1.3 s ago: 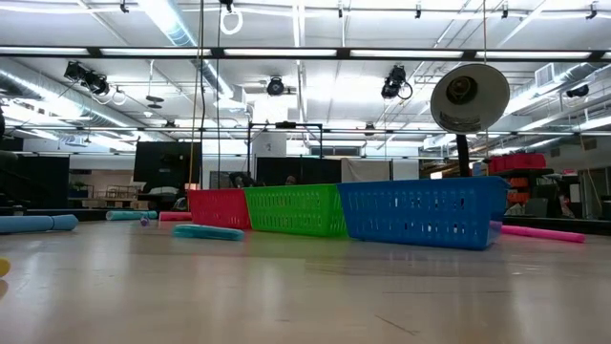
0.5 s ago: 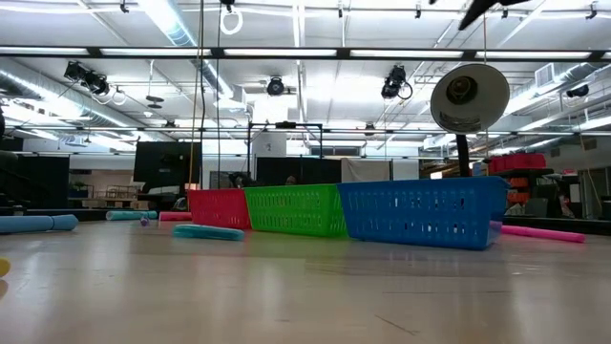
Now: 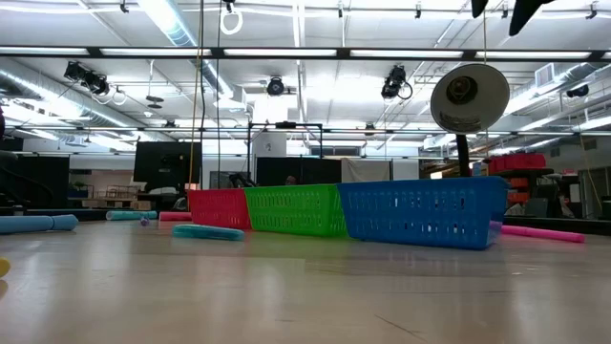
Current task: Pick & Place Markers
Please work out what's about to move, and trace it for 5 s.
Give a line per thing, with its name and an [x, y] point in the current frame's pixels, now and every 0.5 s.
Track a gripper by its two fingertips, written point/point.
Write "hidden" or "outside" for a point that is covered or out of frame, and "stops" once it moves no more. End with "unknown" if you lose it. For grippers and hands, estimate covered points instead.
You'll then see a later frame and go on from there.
pink marker: [537, 233] [537, 233] [537, 233] [537, 233] [539, 233] [537, 221] [529, 190] [472, 110] [414, 24] hidden hidden
robot's right gripper: [476, 24]/[513, 39] [493, 118]/[533, 122] [516, 195]/[558, 196] [527, 236]/[571, 238] [542, 241]/[566, 242] [555, 241]/[557, 241] [536, 187]/[537, 187] [484, 111]/[485, 111] [419, 28]/[420, 29] outside outside

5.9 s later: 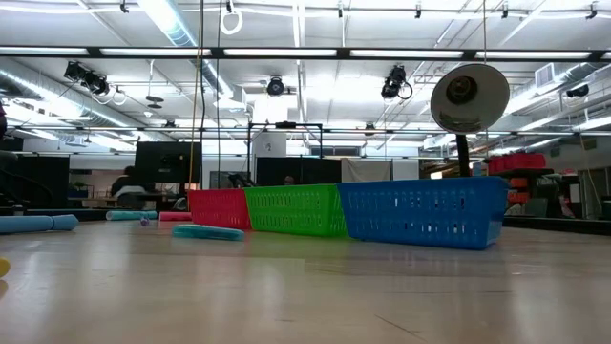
pink marker: hidden hidden hidden hidden hidden hidden hidden [241, 80] [248, 118] [238, 166] [234, 185]
robot's left gripper: outside outside outside outside outside outside [247, 48]/[244, 48] [241, 88]/[237, 88] [250, 122]/[247, 122] [237, 174]/[233, 175] [235, 194]/[230, 195]

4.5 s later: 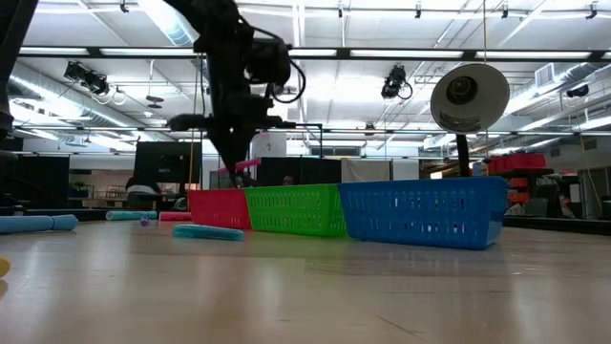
pink marker: [238, 166] [234, 185] hidden hidden hidden hidden hidden hidden hidden hidden hidden
robot's left gripper: [237, 174]/[233, 175] [235, 194]/[230, 195] [243, 192]/[221, 196] [261, 160]/[248, 164] [275, 118]/[273, 108] [286, 35]/[286, 17] outside outside outside outside outside

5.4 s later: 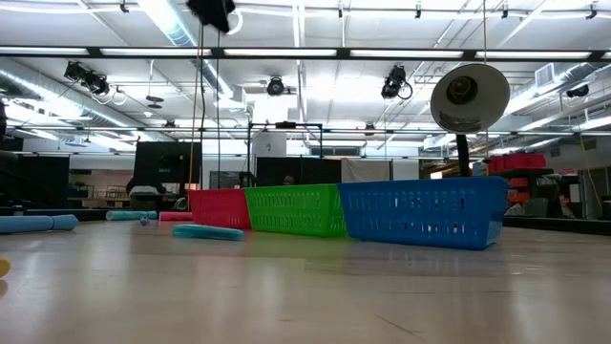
teal marker: [208, 232] [208, 232] [208, 232] [208, 232] [208, 232] [206, 232] [205, 232] [182, 216] [162, 174] [210, 77] [240, 32]
robot's left gripper: [225, 36]/[213, 17] [204, 114]/[186, 101] [203, 195]/[177, 195] [225, 222]/[199, 224] [213, 242]/[186, 245] [198, 246]/[189, 246] [195, 246]/[188, 246] [161, 219]/[154, 219] [161, 173]/[155, 173] [212, 78]/[208, 76] [251, 8]/[250, 5]

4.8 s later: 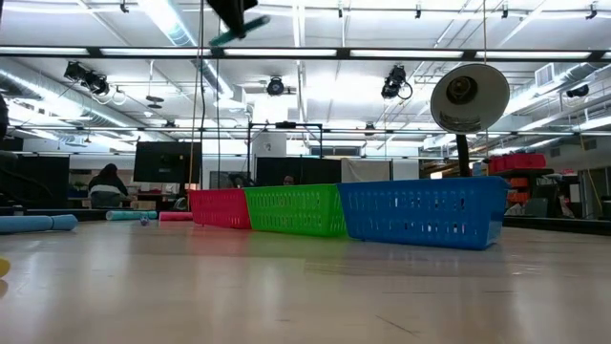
robot's left gripper: [239, 35]/[237, 33] outside outside outside outside outside outside outside outside stops
robot's right gripper: outside outside outside outside outside outside outside outside outside outside [425, 17]/[426, 19]

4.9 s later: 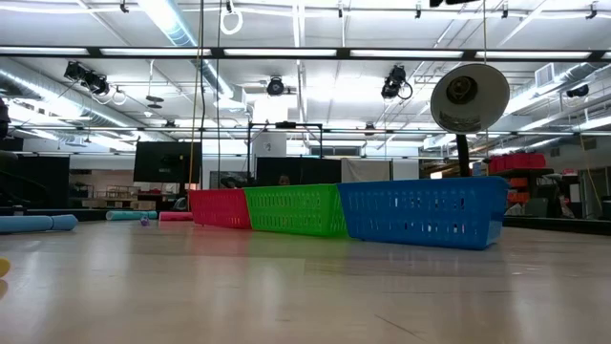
teal marker: hidden [435, 38] [441, 82] [435, 126] [433, 183] hidden hidden hidden hidden hidden hidden
robot's right gripper: [431, 3]/[432, 6] [412, 52]/[413, 53] [416, 98]/[417, 99] [408, 140]/[410, 141] [410, 195]/[411, 196] [397, 220]/[398, 220] [397, 221]/[404, 221] [405, 197]/[411, 198] [428, 120]/[435, 130] [465, 53]/[471, 69] [464, 40]/[470, 57]

